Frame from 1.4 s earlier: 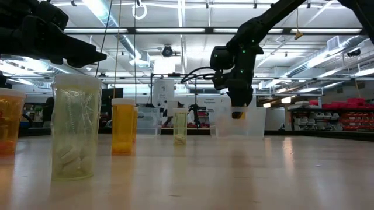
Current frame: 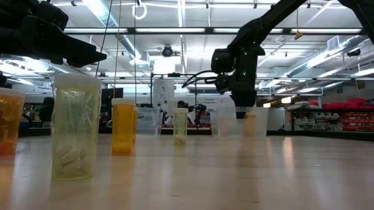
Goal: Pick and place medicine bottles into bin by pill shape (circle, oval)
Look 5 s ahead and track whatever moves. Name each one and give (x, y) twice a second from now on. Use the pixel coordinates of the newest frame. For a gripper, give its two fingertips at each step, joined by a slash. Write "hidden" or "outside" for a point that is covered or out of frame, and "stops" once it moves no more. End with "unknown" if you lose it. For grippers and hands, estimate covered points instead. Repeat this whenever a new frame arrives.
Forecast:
robot's left gripper: (107, 57)/(96, 50) (107, 57)/(96, 50) (107, 57)/(96, 50) (107, 57)/(96, 50) (107, 57)/(96, 50) (107, 57)/(96, 50) (107, 57)/(96, 50) (107, 57)/(96, 50) (105, 62)/(98, 40) (105, 70)/(103, 48) (100, 104)/(102, 86)
robot's right gripper: (239, 122)/(242, 123) (231, 108)/(234, 109) (226, 79)/(228, 82) (224, 45)/(226, 52) (220, 53)/(218, 60) (240, 23)/(237, 31) (276, 36)/(269, 46) (309, 25)/(296, 40) (312, 15)/(299, 34) (310, 16)/(297, 34) (303, 18)/(293, 33)

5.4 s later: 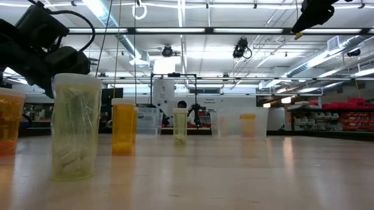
medium amber pill bottle: (127, 125) (127, 125) (134, 125) (142, 125) (152, 125) (158, 125) (163, 125) (171, 125) (180, 125) (190, 125) (202, 125)
robot's left gripper: (100, 115)/(102, 100) (111, 118)/(111, 109) (123, 127)/(123, 126) (128, 137)/(127, 138) (141, 128)/(142, 128) (147, 124)/(148, 124) (147, 125)/(148, 125) (158, 135)/(158, 135) (168, 130)/(168, 130) (182, 131)/(182, 131) (190, 123)/(191, 123)
robot's right gripper: (303, 18)/(293, 33) (303, 18)/(293, 33) (303, 18)/(293, 34) (303, 18)/(293, 33) (302, 18)/(292, 33) (302, 18)/(292, 33) (302, 18)/(292, 33) (300, 17)/(291, 32) (299, 18)/(290, 33) (292, 21)/(284, 35) (269, 25)/(264, 37)

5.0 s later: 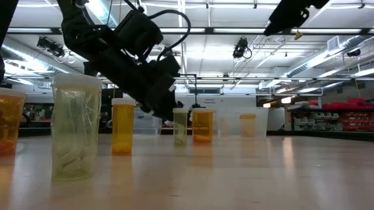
robot's left gripper: (190, 123)/(191, 123) (189, 114)/(190, 114) (170, 87)/(170, 87) (129, 86)/(129, 85) (121, 92)/(120, 92) (122, 91)/(122, 90) (126, 89)/(125, 88) stops
robot's right gripper: (269, 25)/(264, 37) (240, 67)/(239, 74) (218, 72)/(219, 80) (181, 79)/(185, 84) (188, 99)/(191, 101) (192, 110)/(194, 111) (197, 111)/(199, 113) (201, 114)/(205, 115) (204, 128)/(208, 128) stops

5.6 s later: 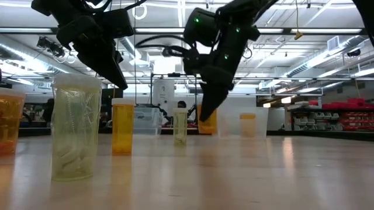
medium amber pill bottle: (207, 117) (200, 93) (214, 97) (220, 96) (230, 108) (236, 112) (239, 118) (242, 124) stops
robot's right gripper: (202, 121)/(204, 120) (191, 93)/(194, 94) (210, 100)/(214, 100) (214, 98)/(219, 98) (226, 112)/(231, 111) (232, 116)/(238, 115) (231, 118)/(238, 117) (235, 125)/(243, 123) (234, 124)/(243, 122) (229, 90)/(238, 91) (241, 58)/(247, 62)

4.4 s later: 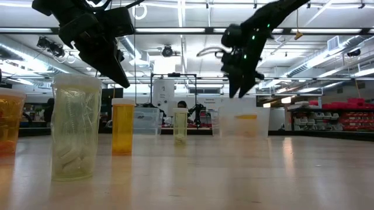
wide amber pill bottle: (1, 122) (1, 122) (1, 122) (1, 122) (1, 122) (1, 122) (1, 122) (6, 122) (23, 123) (55, 123) (79, 124)
robot's left gripper: (128, 86)/(128, 86) (129, 86)/(128, 86) (128, 87)/(126, 87) (152, 66)/(152, 64) (146, 67)/(146, 66) (63, 23)/(62, 22) outside outside outside (21, 153)/(21, 153) (42, 144)/(41, 144)
robot's right gripper: (231, 99)/(240, 99) (237, 66)/(243, 69) (249, 28)/(253, 37) (257, 16)/(259, 26) (264, 11)/(263, 20) stops

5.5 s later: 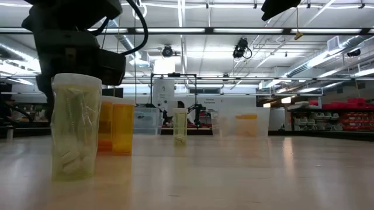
wide amber pill bottle: (99, 124) (108, 125) (121, 125) (142, 125) (158, 125) (168, 125) (177, 125) (180, 125) stops
robot's left gripper: (84, 140)/(84, 140) (84, 140)/(84, 140) (102, 132)/(102, 131) (127, 127)/(128, 126) (144, 136)/(144, 136) (155, 138)/(156, 137) (164, 128)/(164, 128) (161, 121)/(161, 121) (143, 117)/(143, 117) (130, 70)/(129, 70) (124, 47)/(123, 46)
robot's right gripper: (263, 13)/(263, 21) (263, 13)/(263, 21) (263, 13)/(263, 21) (263, 13)/(263, 21) (262, 12)/(263, 21) (262, 12)/(262, 21) (262, 12)/(262, 21) (256, 30)/(255, 40) (244, 39)/(242, 53) (203, 42)/(203, 56) (164, 53)/(168, 65)

